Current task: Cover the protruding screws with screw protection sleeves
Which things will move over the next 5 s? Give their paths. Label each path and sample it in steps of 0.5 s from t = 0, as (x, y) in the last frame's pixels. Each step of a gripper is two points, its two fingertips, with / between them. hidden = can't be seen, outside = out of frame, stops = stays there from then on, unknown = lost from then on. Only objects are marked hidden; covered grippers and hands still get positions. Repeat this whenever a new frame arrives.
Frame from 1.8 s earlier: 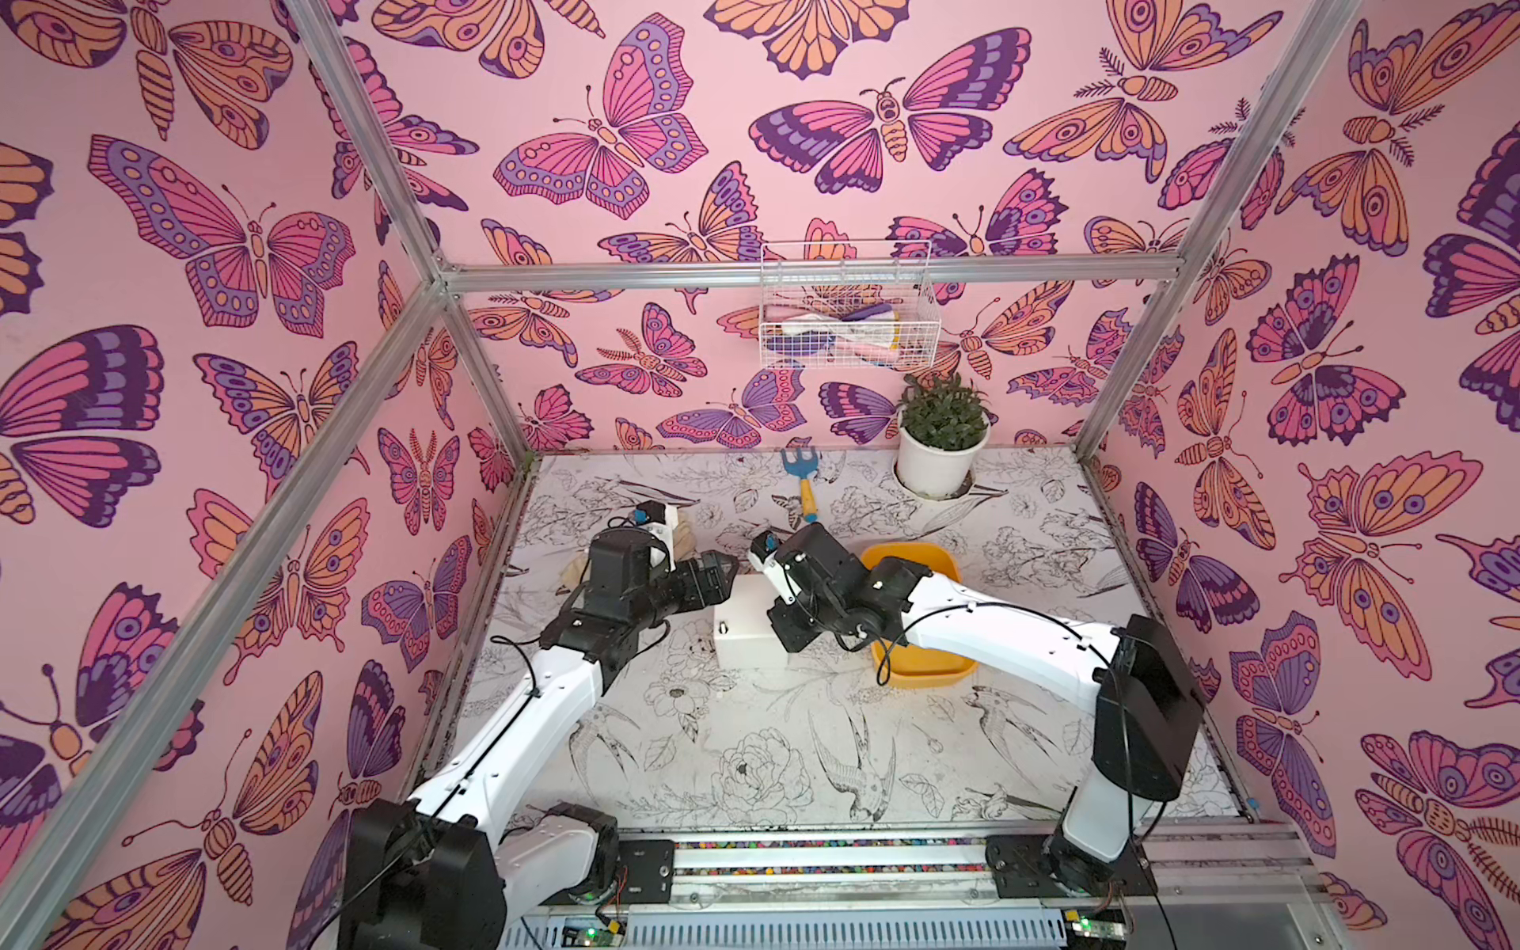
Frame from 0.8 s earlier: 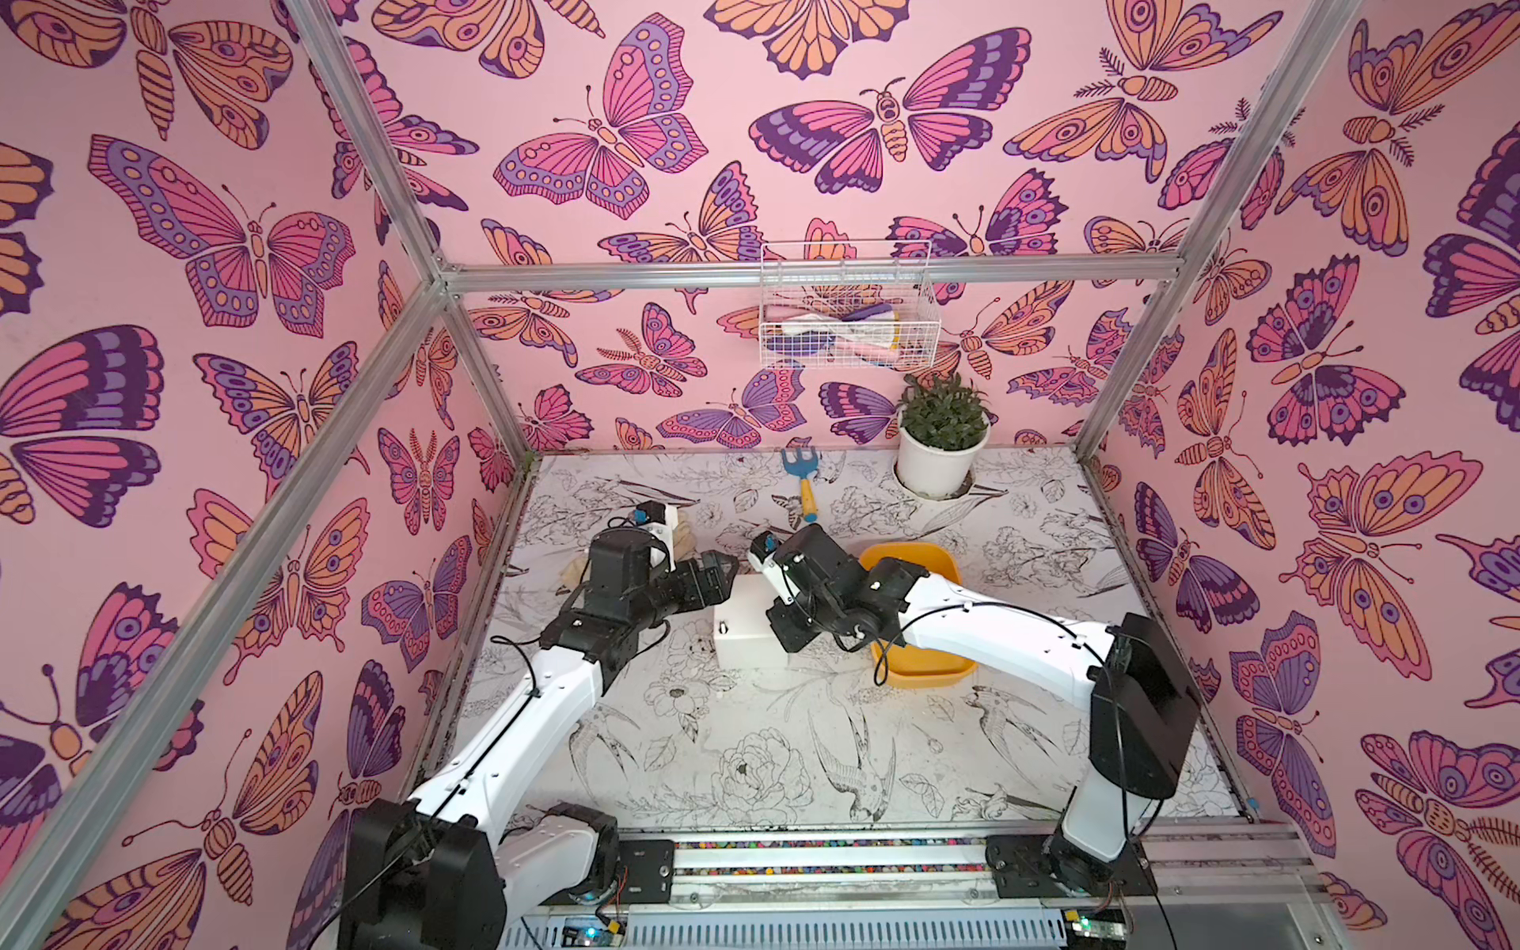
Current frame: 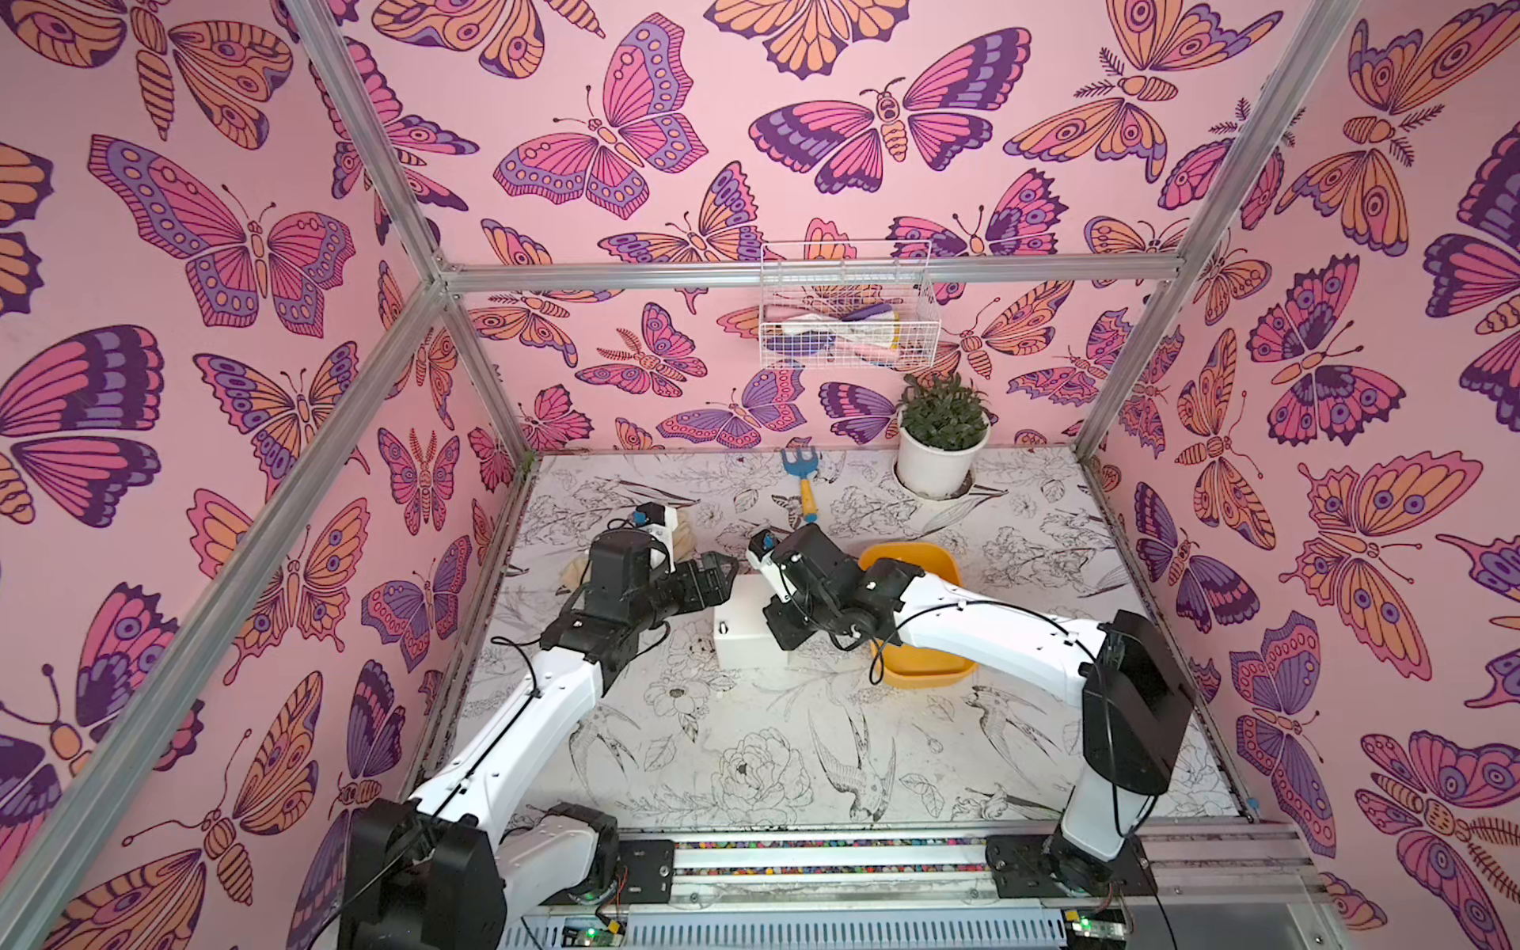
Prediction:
robot's left gripper: (690, 574)/(736, 563) (691, 573)/(737, 562) (704, 567)/(749, 558) (727, 565)/(777, 562) stops
robot's right gripper: (771, 614)/(771, 614) (781, 599)/(782, 598) (832, 563)/(843, 559) (872, 562)/(885, 561) (888, 569)/(901, 568) (899, 580)/(909, 579) stops

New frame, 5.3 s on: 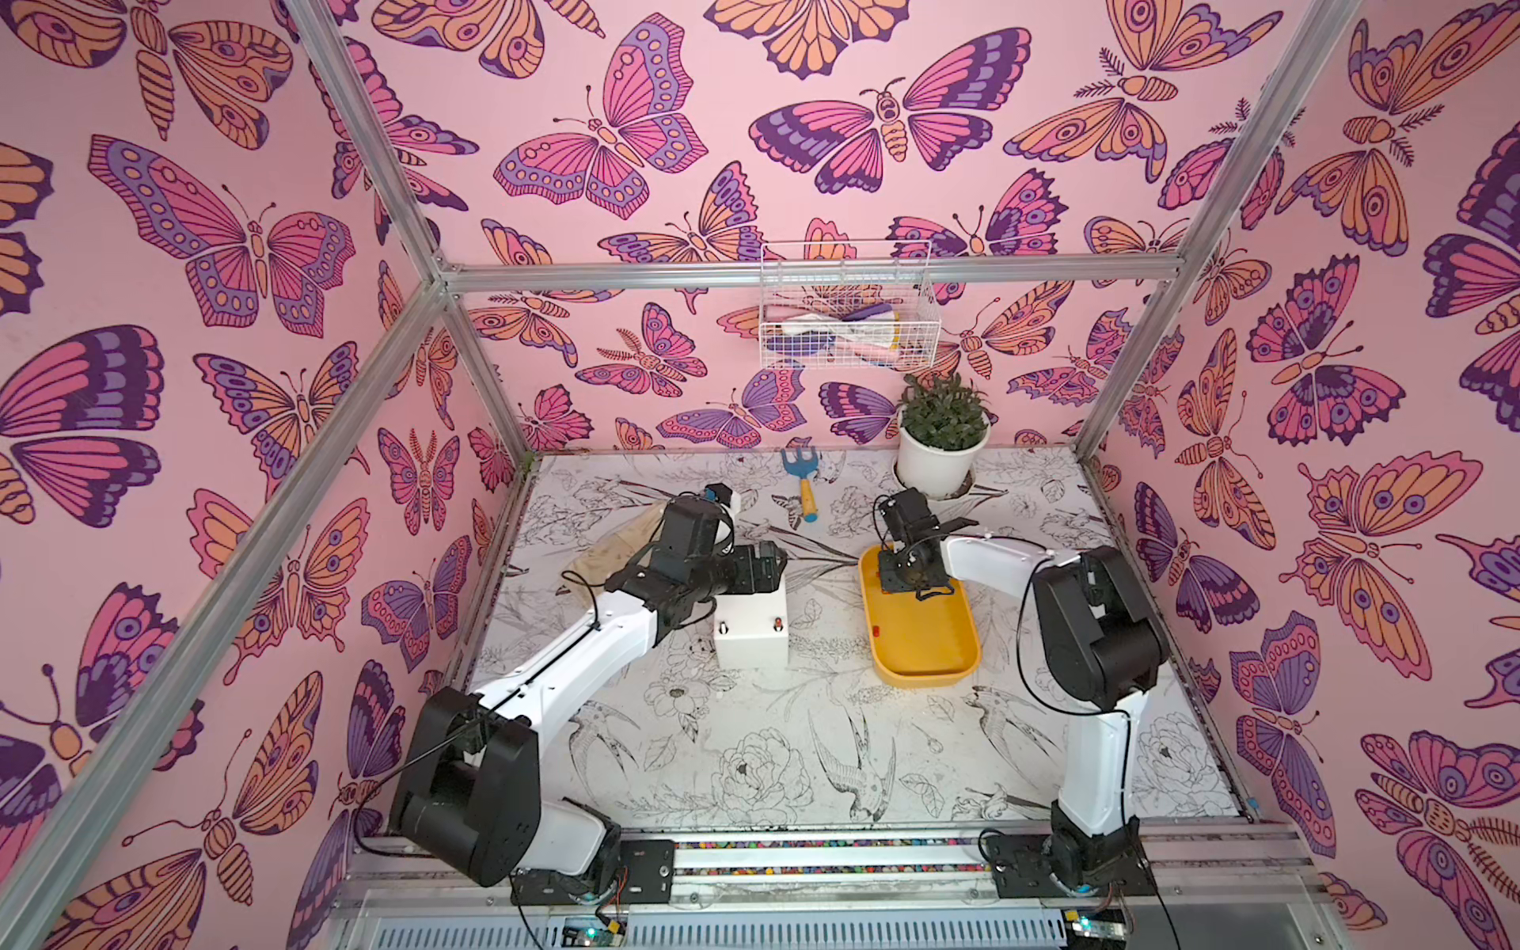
robot's right gripper: (895, 579)/(905, 578) (896, 577)/(903, 577) (898, 577)/(901, 577) (901, 580)/(904, 580) (913, 590)/(915, 590) (920, 618)/(924, 617) stops

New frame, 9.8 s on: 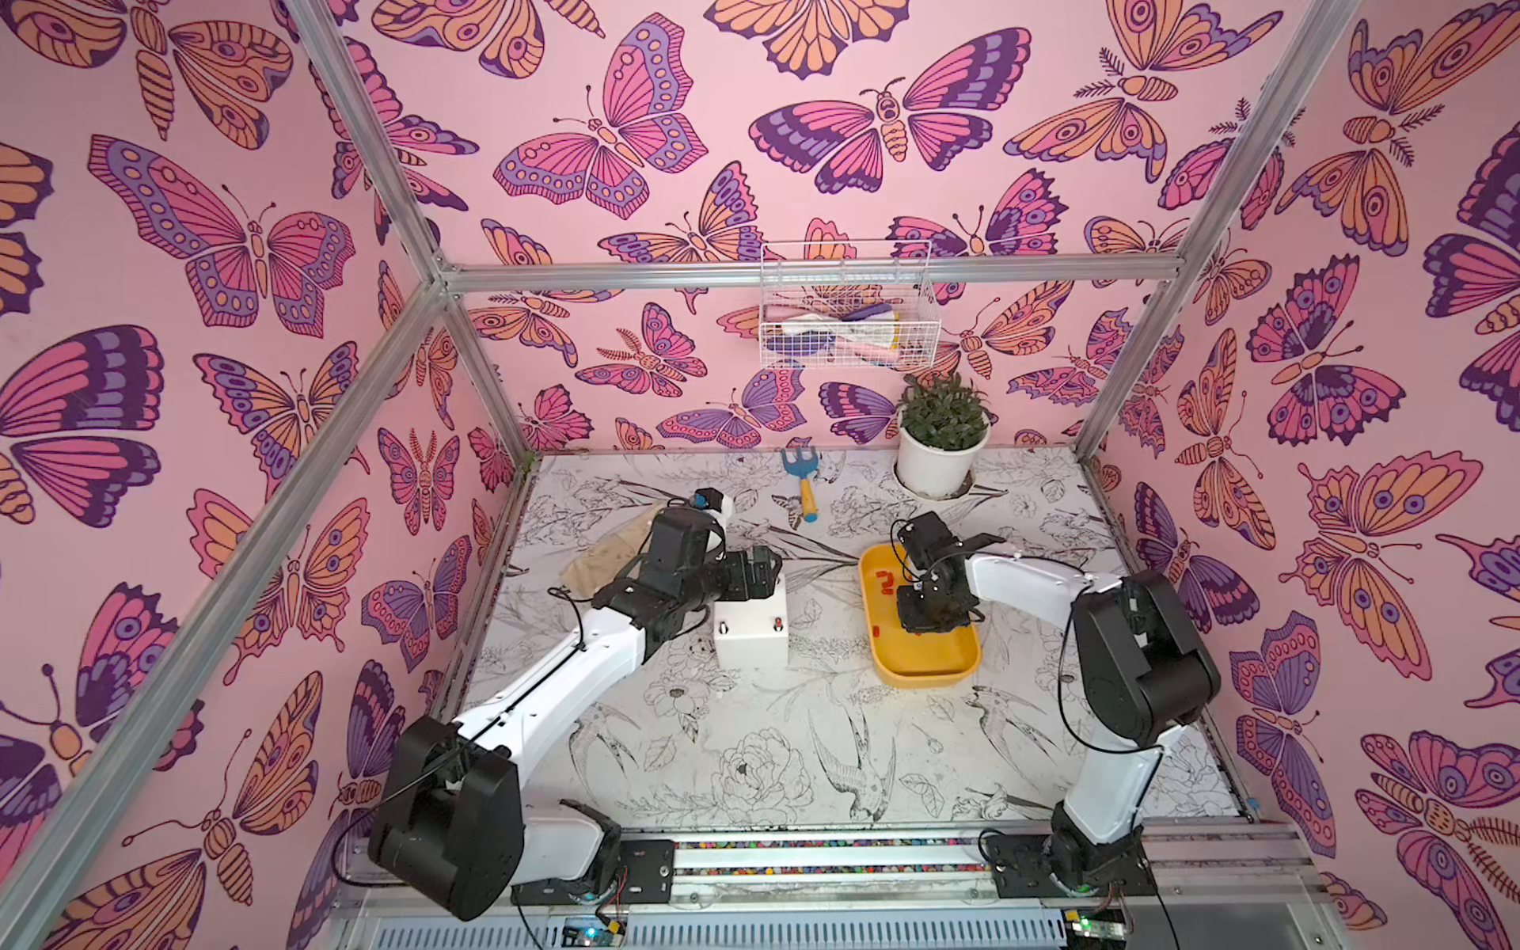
robot's left gripper: (727, 563)/(781, 561) (727, 562)/(781, 561) (727, 563)/(780, 562) (738, 561)/(793, 563) (796, 568)/(853, 580) (833, 583)/(889, 595) (862, 585)/(915, 596) (883, 564)/(934, 574) stops
robot's right gripper: (912, 627)/(921, 627) (913, 626)/(918, 626) (914, 626)/(917, 626) (912, 616)/(915, 616) (918, 594)/(921, 594) (931, 562)/(935, 562) (926, 553)/(930, 554) stops

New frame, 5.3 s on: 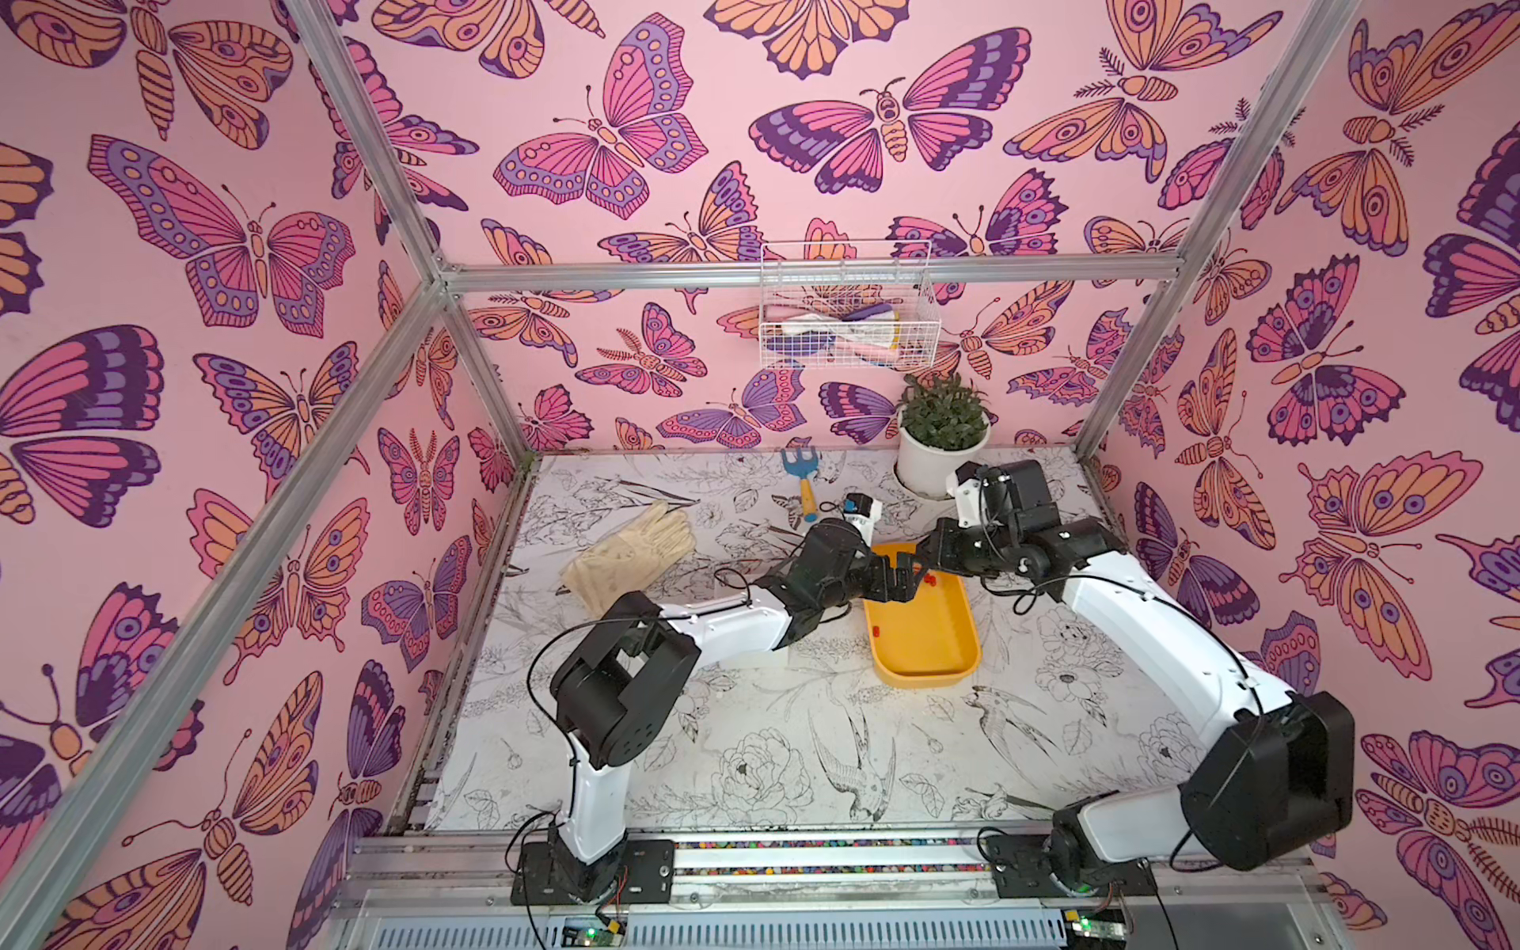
robot's left gripper: (880, 557)/(929, 564) (880, 557)/(929, 564) (868, 573)/(917, 580) (854, 564)/(907, 574) (785, 536)/(839, 538) (712, 540)/(766, 533) (692, 554)/(744, 543) stops
robot's right gripper: (916, 549)/(921, 550) (917, 549)/(921, 551) (919, 550)/(923, 551) (922, 550)/(926, 551) (928, 556)/(933, 556) (891, 536)/(896, 536) (838, 534)/(842, 534) (807, 542)/(812, 541) (791, 547)/(795, 546) (784, 549)/(788, 548) (777, 557)/(781, 555)

